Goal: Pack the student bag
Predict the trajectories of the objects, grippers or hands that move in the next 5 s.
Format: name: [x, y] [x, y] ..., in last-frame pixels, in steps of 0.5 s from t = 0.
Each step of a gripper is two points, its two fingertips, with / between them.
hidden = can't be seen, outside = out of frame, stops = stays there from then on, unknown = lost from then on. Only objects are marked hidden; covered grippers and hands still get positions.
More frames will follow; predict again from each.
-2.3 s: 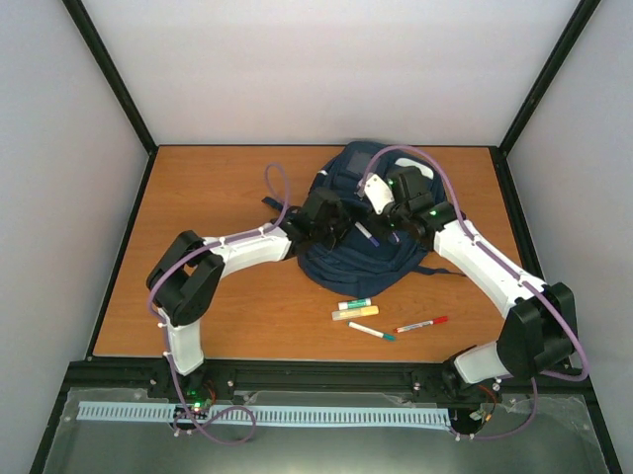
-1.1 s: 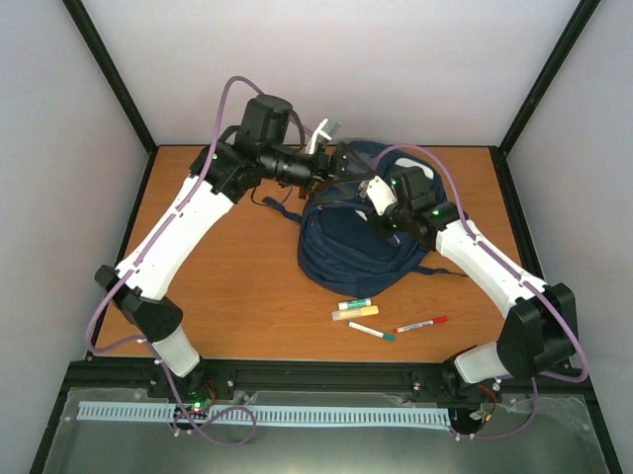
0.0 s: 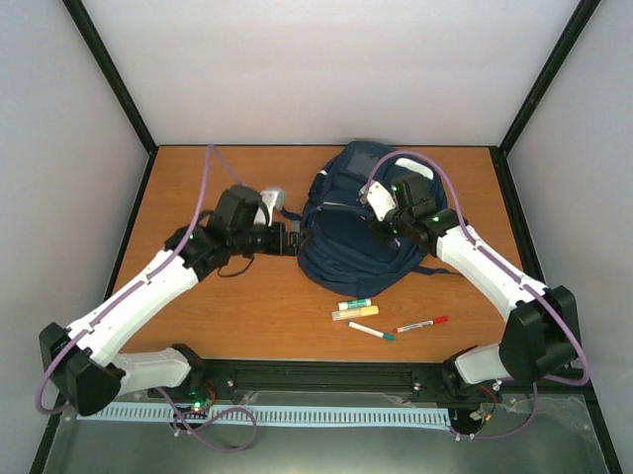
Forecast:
white marker with teal cap: [372, 331] [372, 331] [372, 331] [372, 331] [372, 331] [372, 333] [364, 335] [341, 340] [333, 342] [333, 342] hidden
robot's left gripper: [281, 233]/[313, 236] [259, 246]/[286, 250] [322, 279]/[334, 291] [353, 305]/[361, 322] [365, 325]/[368, 342] [375, 325]/[378, 340] [373, 331]/[374, 339] [340, 338]/[341, 344] [330, 337]/[333, 344] [328, 338]/[330, 343] [326, 300]/[330, 304]

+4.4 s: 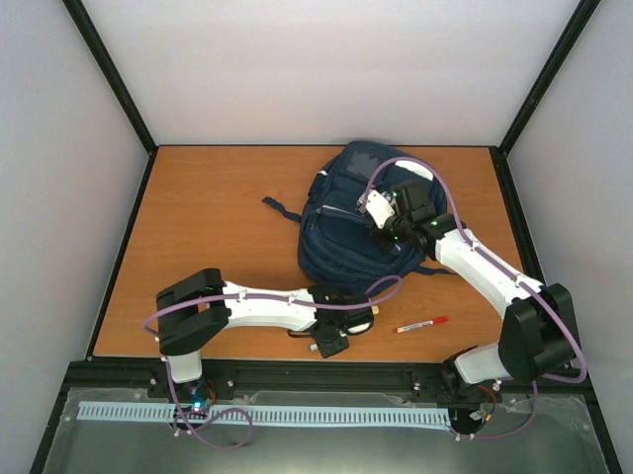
white marker with teal cap: [333, 342] hidden [322, 254] [333, 242] [347, 230] [357, 220] [360, 219] [363, 224] stops
robot's left gripper: [330, 338]/[332, 343] [327, 306]/[330, 310] [318, 254]/[322, 254] [328, 239]/[332, 237] [348, 224]/[352, 222] [351, 222]/[354, 220] [355, 221]/[362, 213] [352, 244]/[364, 242] [335, 298]/[344, 305] stops
robot's right gripper: [367, 228]/[368, 227] [367, 228]/[368, 226] [367, 227]/[368, 226] [361, 217]/[362, 216] [357, 213]/[358, 212] [356, 213]/[357, 212] [362, 211]/[363, 210] [366, 218]/[367, 217] stops

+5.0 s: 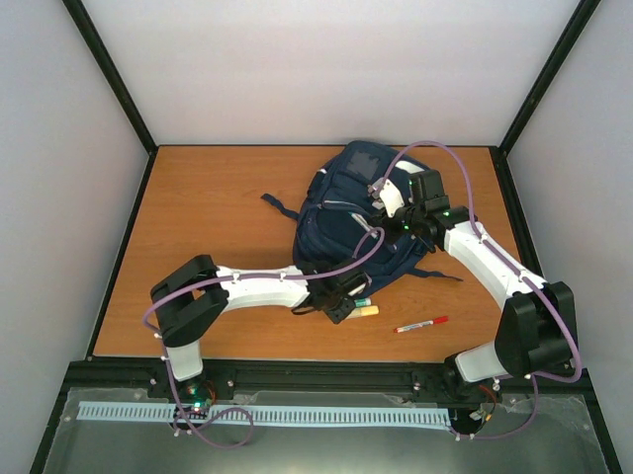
navy blue backpack: [363, 219] [363, 219] [363, 219] [363, 219] [363, 219] [363, 219] [365, 219] [366, 219] [373, 216] stops
green and white glue stick: [354, 304] [357, 303] hidden hidden [302, 323] [309, 315] [334, 259] [349, 244] [359, 232] [380, 228] [381, 228]
robot's left gripper: [337, 300]/[346, 309] [343, 301]/[350, 309] [321, 314]/[326, 320] [289, 325]/[298, 334] [299, 321]/[307, 329] [306, 314]/[311, 320] [336, 251]/[343, 252] [347, 244]/[352, 241] [357, 232]/[362, 228] [357, 230]/[365, 222] [342, 221]/[352, 216]

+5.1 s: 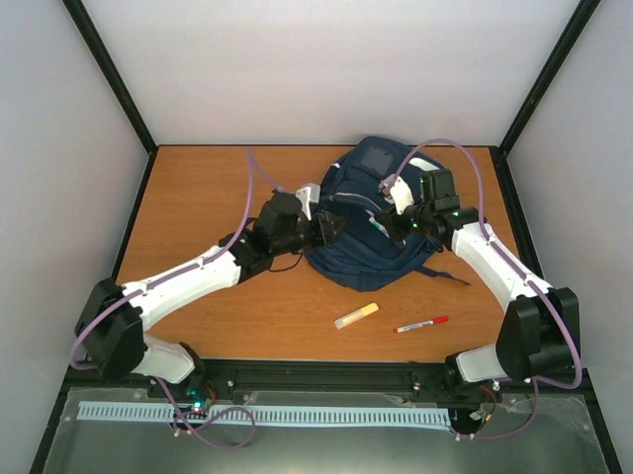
white marker with red cap: [421, 324] [421, 324] [421, 324] [422, 324] [426, 322] [426, 319] hidden [342, 335] hidden [338, 338] hidden
robot's left gripper: [334, 224]/[346, 222] [331, 272]/[344, 278] [371, 321]/[379, 335] [395, 331]/[400, 343] [407, 325]/[412, 334] [407, 320]/[410, 325] [381, 323]/[383, 327] [320, 342]/[322, 345] [323, 341]/[328, 350] [333, 341]/[335, 344] [338, 326]/[340, 330]

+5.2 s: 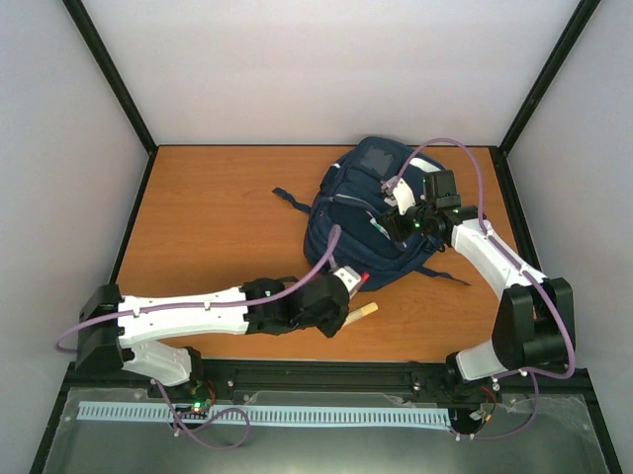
white marker with red cap: [350, 296] [336, 247] [359, 247] [367, 230] [378, 226] stops
robot's left gripper: [341, 302]/[344, 305] [335, 253]/[339, 253] [359, 252]/[361, 250] [367, 231]/[369, 229] [371, 226]/[377, 219] [365, 221]/[374, 214] [319, 234]/[349, 235] [290, 264]/[321, 274] [277, 236]/[314, 243] [300, 259]/[325, 267] [341, 286]/[360, 304]

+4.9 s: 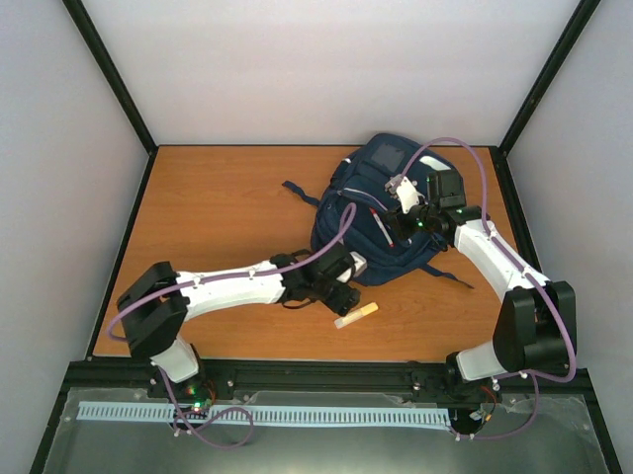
navy blue backpack: [384, 209] [384, 209] [384, 209] [384, 209] [384, 209] [384, 209] [384, 209] [385, 211] [388, 217] [388, 222] [388, 223]
yellow highlighter: [356, 316] [356, 316] [356, 316] [331, 324] [314, 330] [313, 331] [327, 323] [344, 293] [350, 275] [356, 270] [366, 259]
robot's left gripper: [337, 285]/[357, 301] [348, 301]/[363, 321] [350, 307]/[359, 320] [338, 316]/[344, 324] [302, 324]/[315, 340] [317, 321]/[325, 332] [320, 320]/[326, 328] [352, 282]/[360, 287] [353, 264]/[361, 267] [355, 257]/[363, 258] [360, 246]/[367, 243]

